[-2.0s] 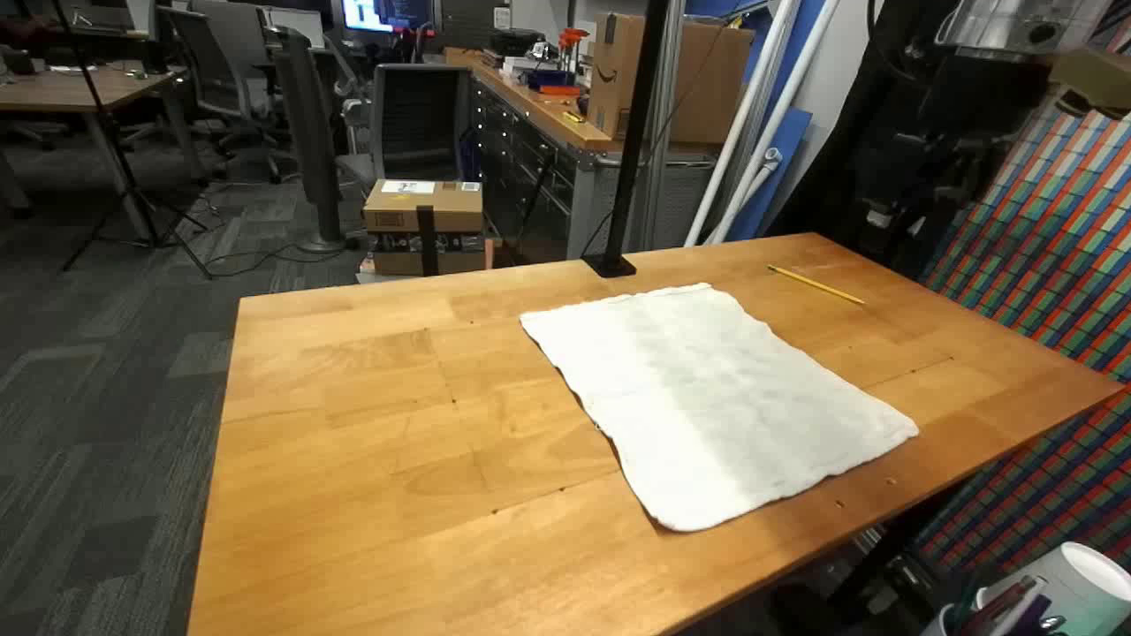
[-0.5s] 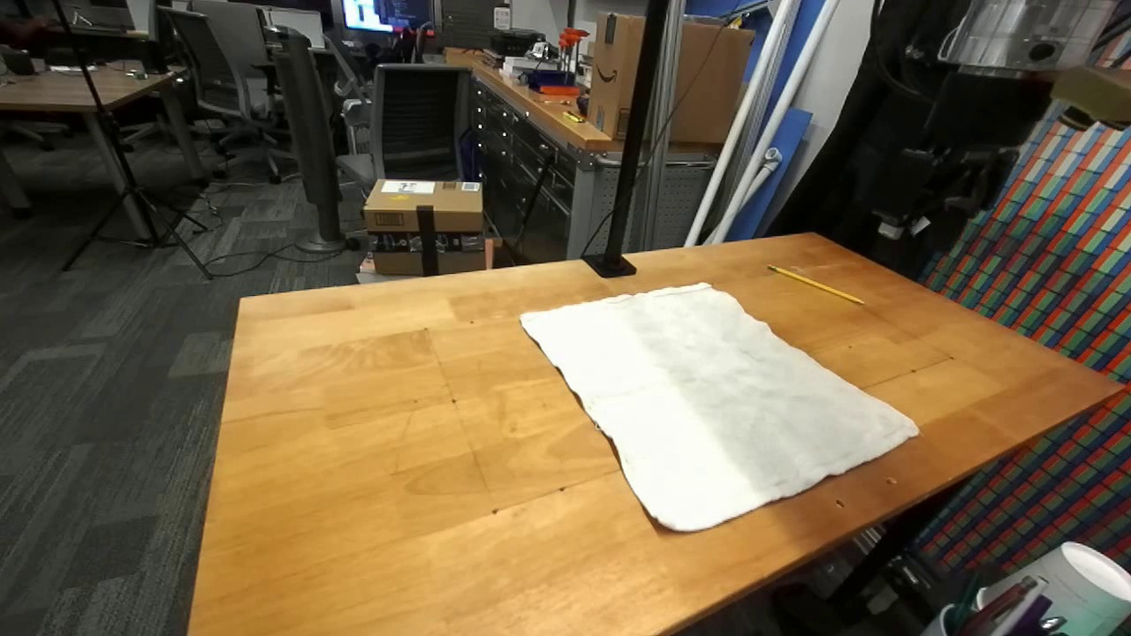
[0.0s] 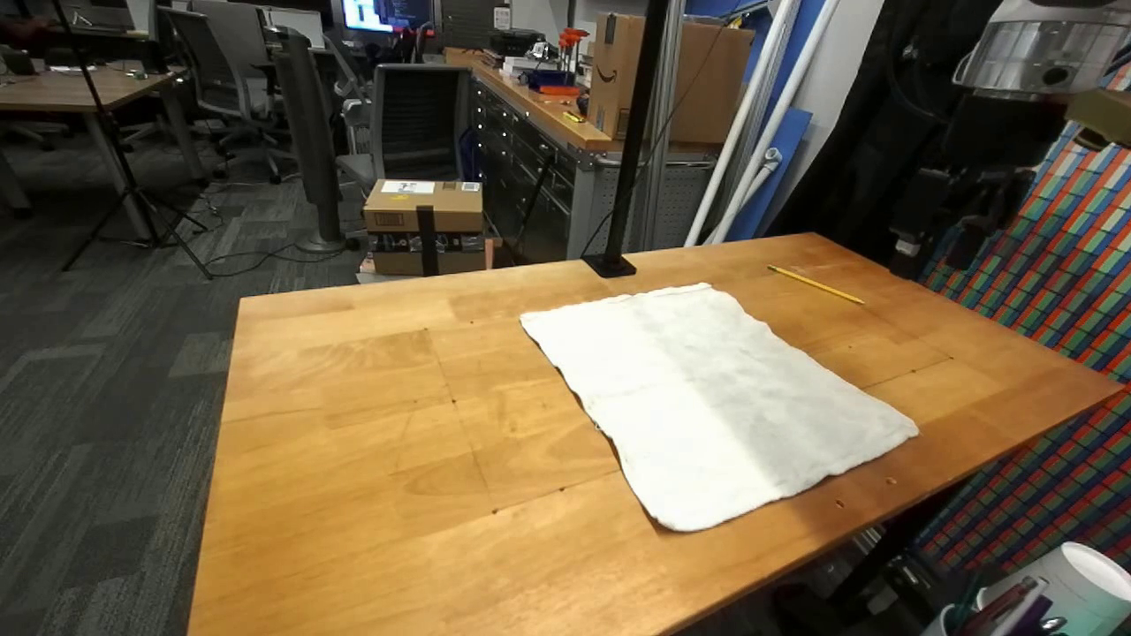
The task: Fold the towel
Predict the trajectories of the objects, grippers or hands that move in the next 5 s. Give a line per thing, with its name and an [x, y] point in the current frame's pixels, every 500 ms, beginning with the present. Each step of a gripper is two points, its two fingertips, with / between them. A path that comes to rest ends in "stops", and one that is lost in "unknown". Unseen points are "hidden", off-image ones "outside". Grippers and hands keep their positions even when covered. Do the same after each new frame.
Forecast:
white towel: [705, 396] [705, 396] [705, 396] [705, 396] [708, 395] [716, 392] [722, 391] [723, 392] [707, 394] [677, 397] [649, 396]
gripper: [956, 267]/[905, 277] [955, 309]/[914, 318] [921, 335]/[889, 353] [884, 363]/[860, 391] [868, 384]/[852, 417] [857, 387]/[847, 422] [855, 393]/[849, 413] [850, 411]/[850, 413] [784, 398]/[784, 400] [718, 397]/[717, 399] [688, 391]/[688, 393]

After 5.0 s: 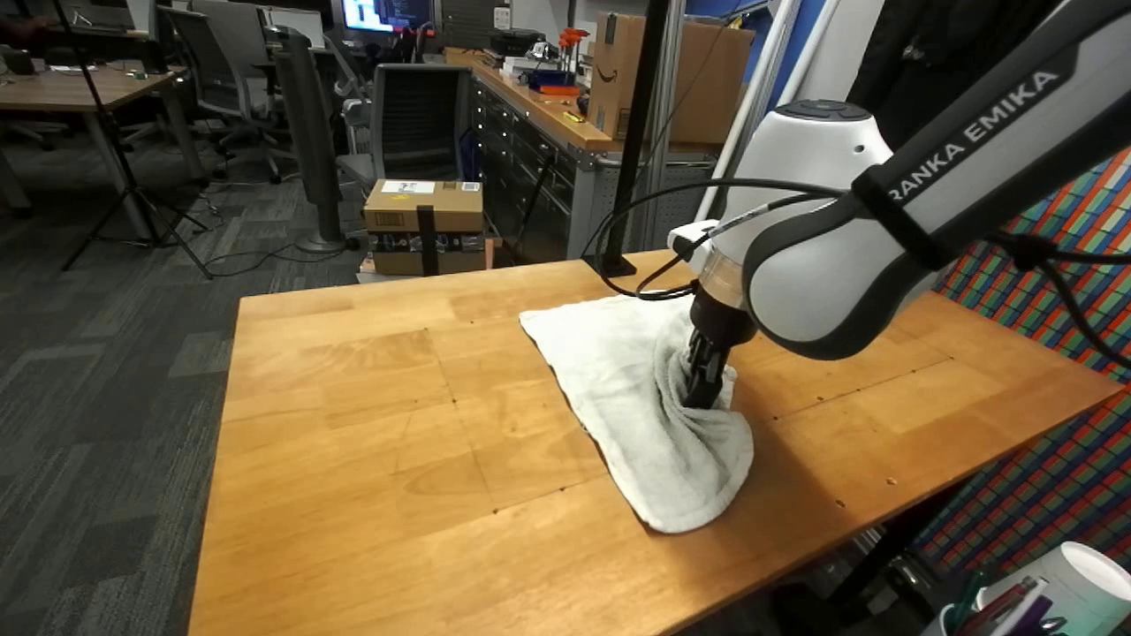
white towel: [649, 396] [642, 386] [634, 380] [616, 376] [611, 375] [587, 368] stops
gripper: [688, 391]/[688, 393] [668, 331]/[668, 333] [633, 315]/[632, 317] [578, 327]/[578, 329] [567, 325]/[567, 326] [539, 298]/[539, 299] [526, 304]/[526, 307] [529, 303]/[527, 318] [532, 298]/[527, 328] [539, 277]/[531, 326] [576, 249]/[565, 297]

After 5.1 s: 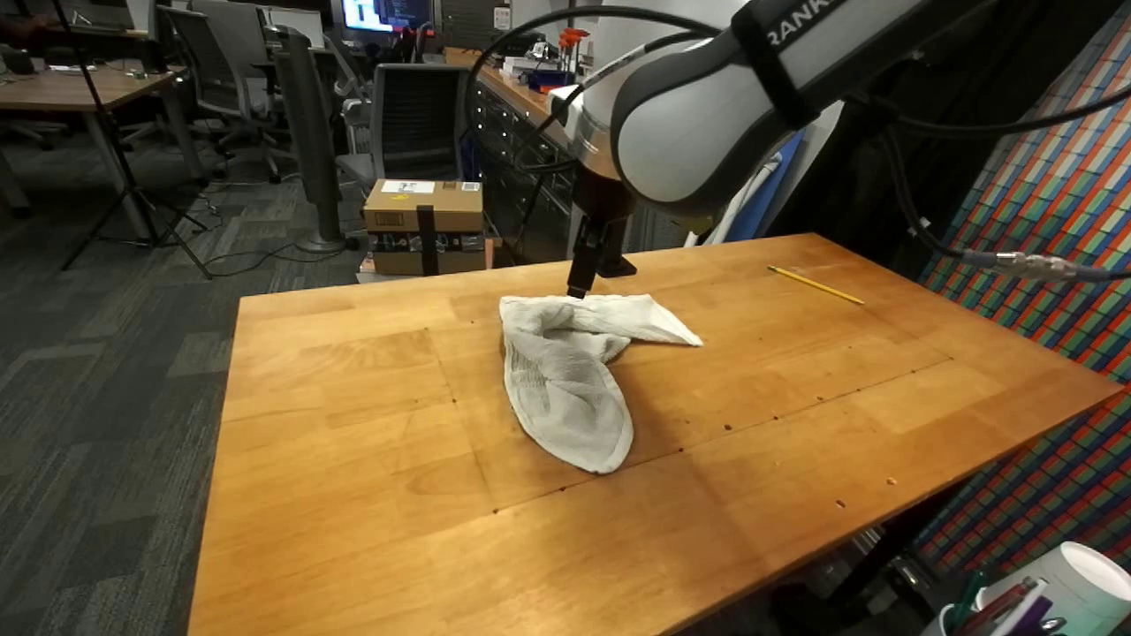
gripper: [587, 245]/[575, 293] [620, 227]/[607, 275] [653, 240]/[640, 284] [668, 263]/[658, 305] [690, 275]/[681, 315] [691, 284]/[683, 324] [690, 292]/[681, 332] [685, 301]/[676, 341] [680, 316]/[669, 355] [675, 330]/[669, 350] [672, 330]/[672, 331]

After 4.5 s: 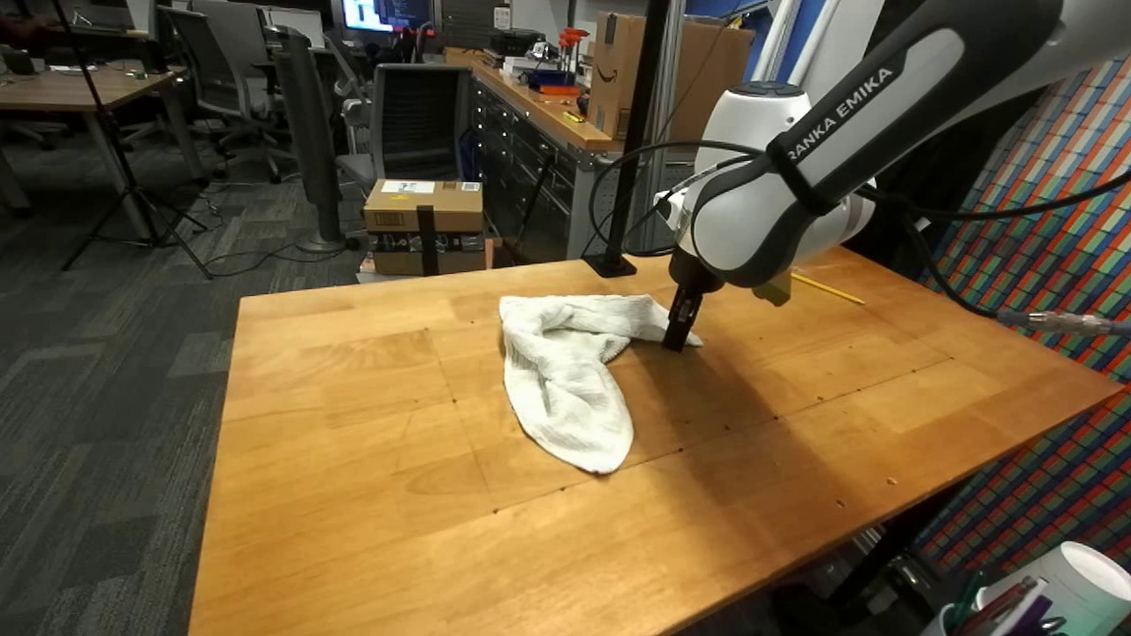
white towel: [578, 367] [575, 367] [572, 365] [571, 361] [571, 351] [573, 346] [573, 345] [576, 349] [571, 361] [570, 374] [568, 388]
gripper: [675, 329]/[669, 351] [672, 332]/[672, 333] [660, 297]/[660, 299] [631, 256]/[630, 258] [634, 218]/[633, 220] [635, 199]/[634, 201] [648, 201]/[647, 203] [632, 199]/[631, 202] [612, 230]/[611, 234] [621, 279]/[620, 283] [599, 345]/[599, 350]

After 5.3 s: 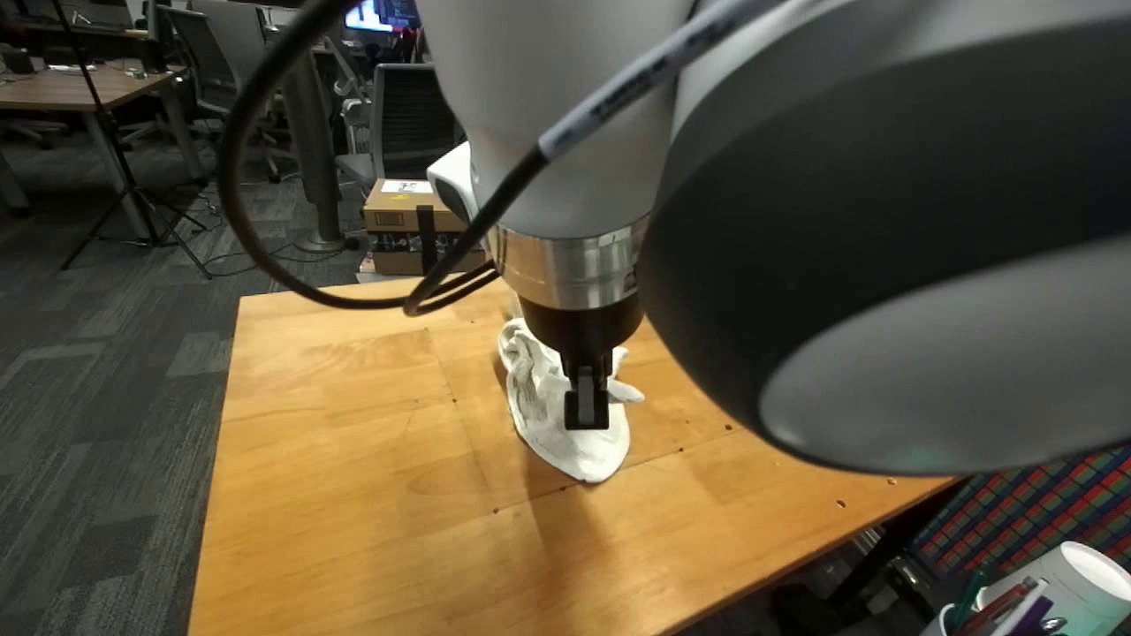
white towel: [567, 396] [558, 406] [553, 412] [553, 412] [553, 412] [553, 412] [553, 412] [549, 399] [545, 385] [541, 370] [535, 347]
gripper: [589, 385]/[589, 391] [587, 397]/[591, 454] [590, 376]/[595, 471] [578, 387]/[577, 480] [557, 405]/[551, 495] [562, 419]/[554, 502] [580, 417]/[573, 493] [584, 422]/[577, 495] [581, 442]/[577, 477] [567, 411]/[566, 419] [537, 334]/[535, 340]

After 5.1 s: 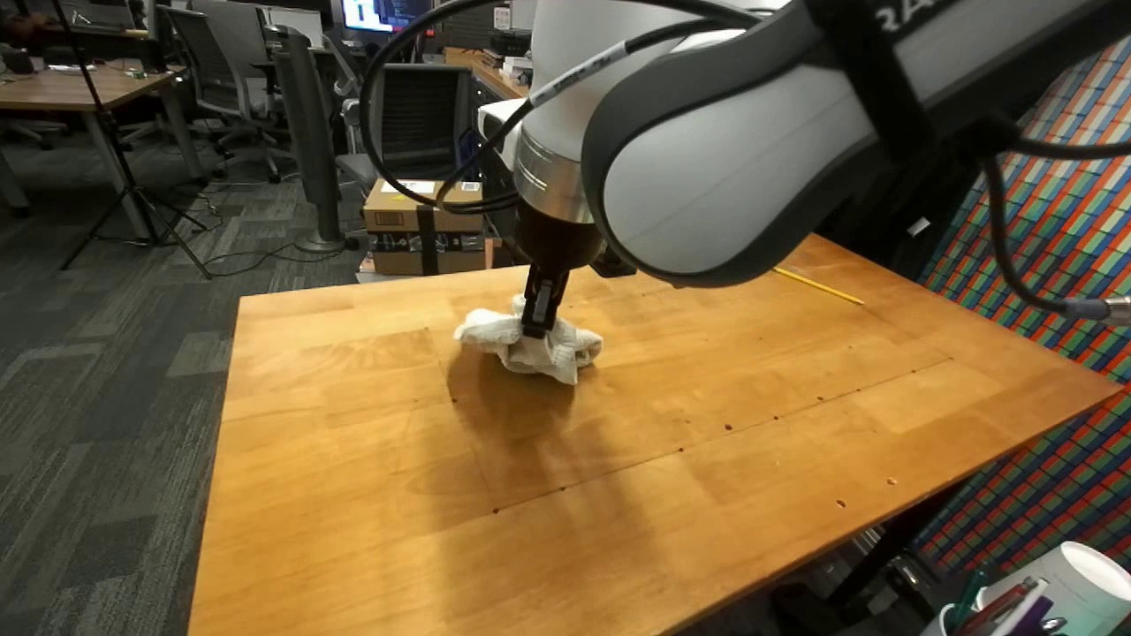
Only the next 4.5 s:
gripper: [534, 325]/[532, 332] [538, 316]/[536, 322] [532, 293]/[531, 299] [514, 302]/[513, 308] [533, 306]/[533, 311] [551, 323]/[551, 342] [557, 303]/[557, 350] [632, 255]/[619, 302] [760, 234]/[734, 274] [747, 247]/[723, 288]

